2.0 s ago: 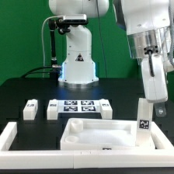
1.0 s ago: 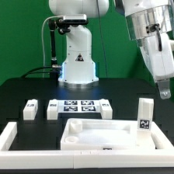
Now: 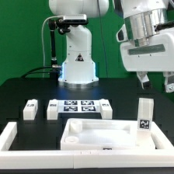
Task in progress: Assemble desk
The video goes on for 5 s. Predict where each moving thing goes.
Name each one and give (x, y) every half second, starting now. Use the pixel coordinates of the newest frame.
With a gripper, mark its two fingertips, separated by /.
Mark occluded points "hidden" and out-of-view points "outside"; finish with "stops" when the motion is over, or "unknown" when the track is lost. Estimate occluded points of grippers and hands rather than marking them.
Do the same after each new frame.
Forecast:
white desk leg: (106, 109) (106, 109) (106, 109) (106, 109) (106, 109) (106, 109) (106, 109) (106, 109) (106, 109) (104, 109) (103, 102)
gripper: (149, 89)/(167, 91) (138, 98)/(162, 98) (132, 101)/(157, 98) (115, 108)/(137, 105) (107, 108)/(128, 105) (103, 107)/(125, 104) (99, 109)/(119, 107) (98, 110)/(119, 108) (94, 111)/(114, 110) (99, 111)/(109, 110) (99, 111)/(109, 110)

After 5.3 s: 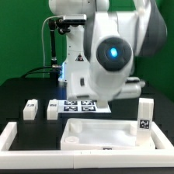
white desk leg: (102, 98) (99, 90) (95, 89) (89, 89) (84, 91) (78, 92) (75, 99) (74, 107) (73, 111) (72, 115) (73, 116)
gripper: (96, 100)/(106, 99) (95, 96)/(105, 95) (86, 83)/(98, 82) (84, 85)/(96, 84) (76, 77)/(89, 75) (71, 79)/(84, 79) (67, 84)/(81, 84) (68, 93)/(81, 93) (66, 98)/(80, 98) (65, 101)/(79, 102) (67, 103)/(80, 103)

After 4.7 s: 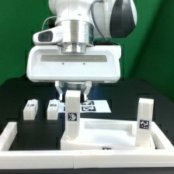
white desk leg: (73, 116) (74, 116) (73, 116) (72, 116) (72, 116) (73, 116) (73, 116) (72, 116) (70, 116) (68, 115) (70, 116)
white desk leg: (144, 123) (144, 122) (144, 122) (144, 122) (144, 122) (144, 122) (144, 122) (143, 122) (142, 122) (141, 123) (143, 123)
gripper: (66, 102)/(79, 103) (68, 102)/(81, 103) (60, 102)/(88, 104) (60, 102)/(89, 104) (62, 104)/(91, 105) (68, 106)/(96, 105) (69, 106)/(97, 104) (68, 105)/(96, 104) (55, 98)/(82, 97) (61, 98)/(77, 98) (66, 98)/(75, 100)

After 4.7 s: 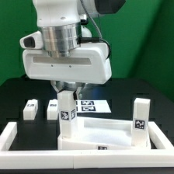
white desk leg: (67, 115) (72, 117) (76, 119) (79, 121) (80, 121) (80, 121) (79, 121) (74, 120) (78, 122) (82, 122) (82, 122)
white desk leg: (140, 123) (145, 123) (150, 122) (154, 122) (154, 122) (154, 122) (153, 122) (149, 122) (152, 122) (154, 123) (154, 123)
white desk top: (105, 135) (108, 136) (111, 137) (114, 137) (114, 137) (114, 137) (113, 137) (110, 137) (113, 137) (114, 138) (114, 138)
gripper: (64, 98)/(75, 99) (69, 99)/(77, 102) (87, 104)/(89, 108) (89, 105)/(91, 108) (80, 102)/(97, 108) (65, 104)/(93, 106) (60, 105)/(88, 105) (68, 105)/(80, 106) (74, 107)/(83, 111) (87, 107)/(90, 112) (88, 107)/(90, 112)

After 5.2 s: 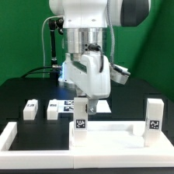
gripper: (81, 105)/(90, 112) (73, 106)/(94, 112) (66, 109)/(96, 111) (76, 110)/(88, 111) (82, 110)/(88, 113) (83, 110)/(81, 113) (83, 110)/(84, 113) (76, 110)/(92, 113) (65, 110)/(94, 109) (73, 110)/(85, 110) (72, 109)/(79, 111)

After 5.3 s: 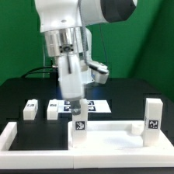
gripper: (76, 109)/(76, 114) (78, 109)/(74, 114) (87, 102)/(79, 112) (98, 92)/(93, 100) (109, 95)/(106, 104) (116, 99)/(115, 110) (111, 105)/(111, 113) (104, 113)/(105, 123) (103, 123)/(105, 133) (104, 126)/(104, 129) (104, 127)/(104, 128)

